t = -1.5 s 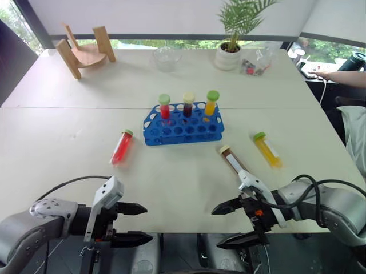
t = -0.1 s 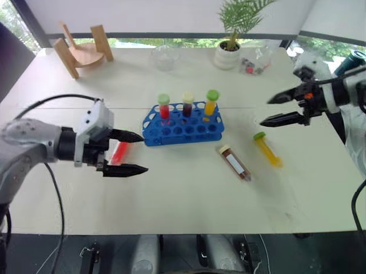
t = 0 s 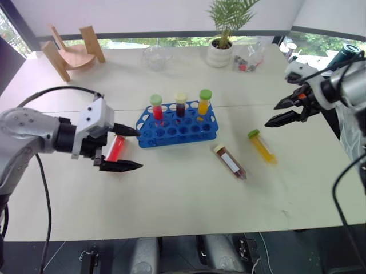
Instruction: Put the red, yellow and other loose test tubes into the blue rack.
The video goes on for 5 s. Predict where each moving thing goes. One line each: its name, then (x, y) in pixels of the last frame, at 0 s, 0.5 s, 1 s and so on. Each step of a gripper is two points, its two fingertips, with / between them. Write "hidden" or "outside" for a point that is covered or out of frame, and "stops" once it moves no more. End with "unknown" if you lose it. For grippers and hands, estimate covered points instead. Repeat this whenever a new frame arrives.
yellow test tube with green cap: (262, 146) (261, 145) (259, 144) (238, 126) (206, 99) (205, 106) (202, 112) (203, 119) (203, 121) stops
left gripper: (141, 134)/(144, 166) (142, 136)/(145, 166) (143, 138)/(147, 167) (139, 136)/(144, 162) (132, 132)/(140, 153) (135, 133)/(143, 154) (137, 132)/(145, 153) (139, 132)/(147, 153) (139, 138)/(147, 161) (142, 146)/(150, 171) (145, 155)/(153, 182)
right gripper: (273, 109)/(264, 126) (264, 121)/(258, 134) (255, 133)/(252, 142) (237, 118)/(230, 125) (213, 91)/(200, 94) (211, 99)/(198, 102) (208, 106)/(196, 109) (216, 104)/(195, 118) (231, 105)/(212, 121) (230, 125)/(217, 138) (228, 146)/(222, 156)

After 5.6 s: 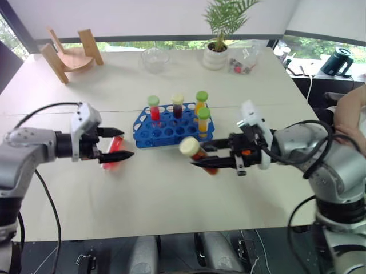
yellow test tube with green cap: (203, 122) hidden hidden (201, 120) (201, 120) (201, 120) (203, 121) (207, 121) (209, 121) (211, 122) (213, 122)
brown test tube with cream cap: (199, 156) (186, 103) (177, 114) (176, 117) (177, 121) (178, 122) (179, 123) (183, 124) (185, 123) (187, 123) (189, 124)
red test tube with green cap: (113, 152) (112, 151) (109, 153) (109, 153) (109, 153) (109, 153) (110, 151) (111, 149) (114, 140) (140, 124) (161, 111)
left gripper: (125, 133)/(134, 154) (122, 127)/(129, 147) (121, 134)/(130, 154) (122, 134)/(131, 154) (121, 135)/(127, 151) (118, 139)/(121, 146) (113, 141)/(115, 145) (117, 137)/(119, 142) (121, 126)/(124, 131) (139, 110)/(148, 115) (154, 98)/(167, 102)
right gripper: (197, 146)/(190, 163) (189, 93)/(177, 98) (180, 102)/(168, 108) (181, 107)/(163, 113) (180, 120)/(166, 134) (176, 137)/(171, 167) (170, 144)/(169, 183) (171, 144)/(166, 179) (177, 143)/(170, 175) (194, 144)/(188, 171) (208, 145)/(202, 168)

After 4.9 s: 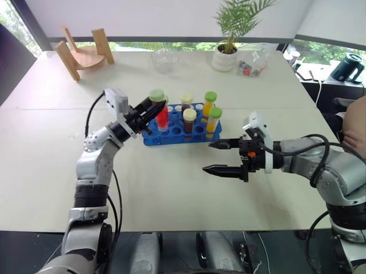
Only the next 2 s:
red test tube with green cap: (161, 111) (162, 114) (166, 115) (164, 120) (163, 122)
left gripper: (153, 98)/(166, 102) (156, 101)/(168, 106) (161, 103)/(173, 108) (159, 108)/(171, 113) (158, 110)/(170, 115)

